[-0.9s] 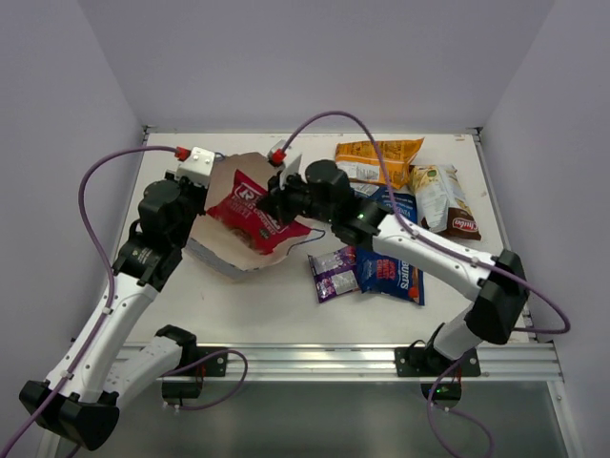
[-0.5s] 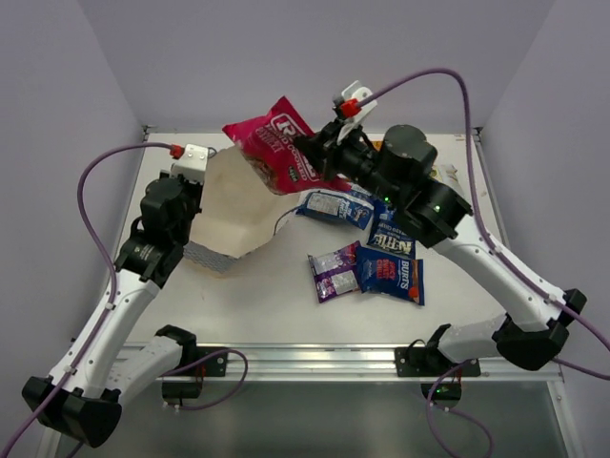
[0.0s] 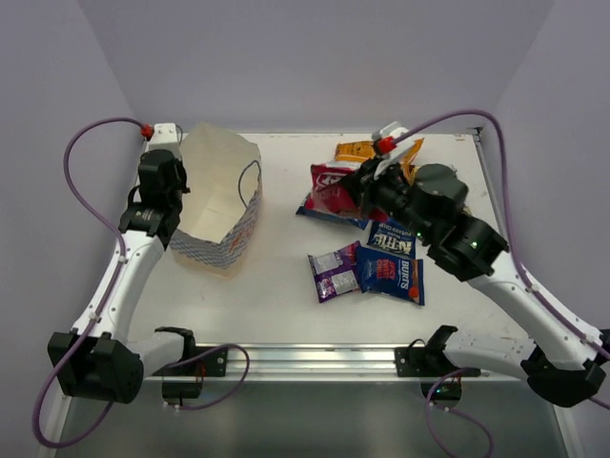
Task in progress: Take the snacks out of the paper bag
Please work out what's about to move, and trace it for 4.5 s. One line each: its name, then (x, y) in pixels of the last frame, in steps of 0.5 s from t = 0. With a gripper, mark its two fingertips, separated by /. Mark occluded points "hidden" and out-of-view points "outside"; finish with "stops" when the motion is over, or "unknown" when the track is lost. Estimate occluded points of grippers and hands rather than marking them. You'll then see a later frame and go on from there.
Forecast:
red crisp packet: (341, 193) (268, 269) (276, 260) stops
checkered paper bag: (216, 200) (210, 181) (203, 174) stops
robot's left gripper: (169, 173)/(169, 173) (158, 162)/(158, 162) (144, 150)/(159, 144) (109, 139)/(149, 126) (113, 148)/(160, 141) (79, 171)/(134, 164) (83, 175)/(136, 167) stops
robot's right gripper: (339, 176)/(339, 176) (269, 251)/(269, 251) (283, 194)/(308, 187) (398, 121)/(437, 126) (507, 153)/(560, 165) (521, 181)/(577, 189) (513, 182)/(568, 187) stops

